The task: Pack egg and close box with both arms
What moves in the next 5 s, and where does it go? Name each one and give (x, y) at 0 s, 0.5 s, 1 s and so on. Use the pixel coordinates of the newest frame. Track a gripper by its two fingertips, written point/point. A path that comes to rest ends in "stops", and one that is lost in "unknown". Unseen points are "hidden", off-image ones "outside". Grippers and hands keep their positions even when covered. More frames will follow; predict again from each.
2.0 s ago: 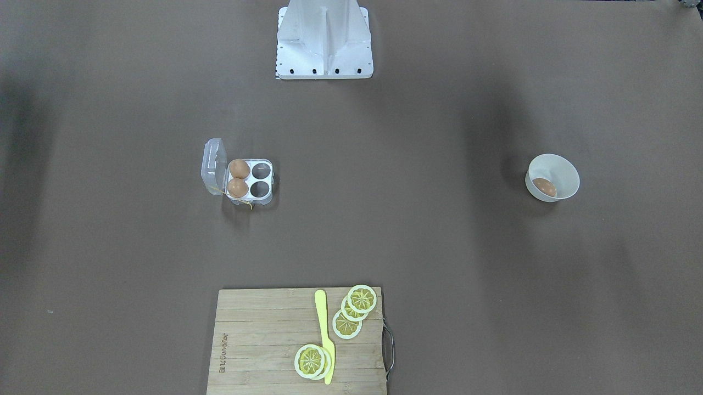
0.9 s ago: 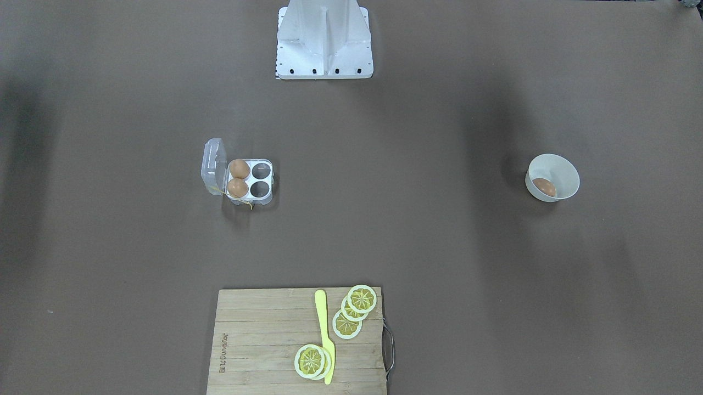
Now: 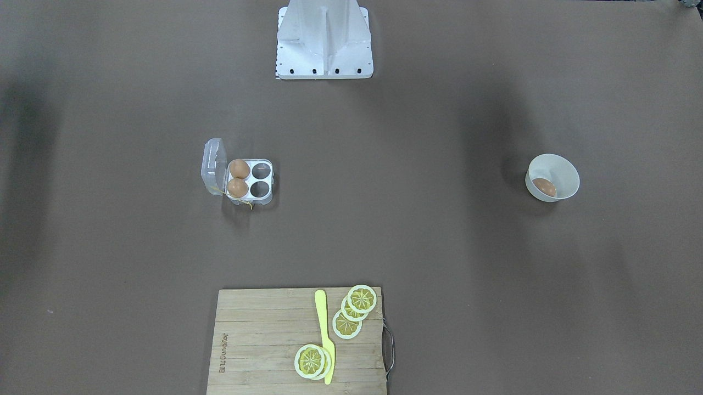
robot's left gripper: outside outside outside/(681, 147) (629, 172)/(591, 170) (600, 175)/(565, 174) (592, 182)/(558, 183) (575, 184)/(542, 186) (571, 184)/(540, 186) (567, 183)/(539, 184) (562, 182)/(535, 183) (560, 182)/(533, 183)

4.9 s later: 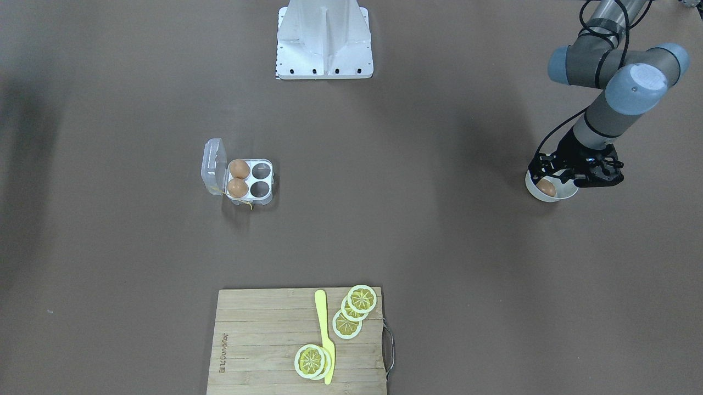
brown egg: (545, 188) (547, 188) (548, 188) (550, 188) (551, 188) (544, 188) (526, 190) (508, 191) (436, 193) (349, 192) (299, 188)
robot's left gripper: (560, 181)/(533, 182) (561, 182)/(534, 183) (561, 183)/(534, 184) (560, 184)/(534, 185) (556, 185)/(536, 186) (557, 181)/(540, 182) (564, 159)/(546, 159) (540, 174)/(521, 171) (442, 195)/(422, 191) (350, 188)/(329, 183) (290, 189)/(269, 183)

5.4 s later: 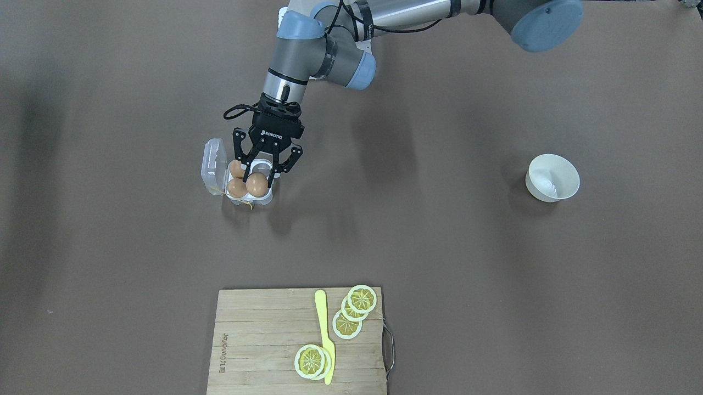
robot's left gripper: (266, 186)/(246, 181) (264, 184)/(244, 179) (265, 181)/(246, 176) (267, 179)/(247, 174) (268, 178)/(248, 173) (277, 175)/(238, 164) (275, 174)/(235, 162) (322, 188)/(281, 175) (396, 177)/(351, 169) (465, 154)/(418, 146) (478, 152)/(430, 144)
robot's right gripper: outside outside outside outside outside outside outside outside (28, 169)/outside (98, 190)/(97, 190) (176, 175)/(176, 175)

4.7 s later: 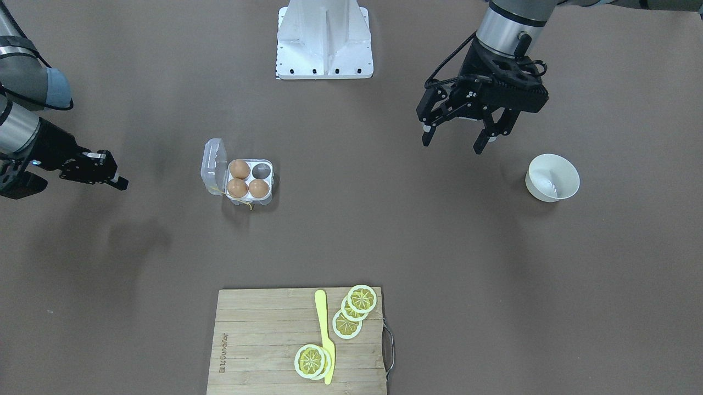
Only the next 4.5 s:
robot's left gripper: (474, 152)/(426, 144) (481, 153)/(434, 145) (487, 155)/(439, 148) (507, 162)/(460, 158) (564, 175)/(517, 176) (652, 183)/(603, 186) outside/(682, 192) outside outside outside
robot's right gripper: (126, 185)/(126, 185) (203, 167)/(203, 167) (261, 160)/(261, 160) (283, 163)/(282, 163) (193, 212)/(166, 216) (37, 240)/outside outside outside outside outside

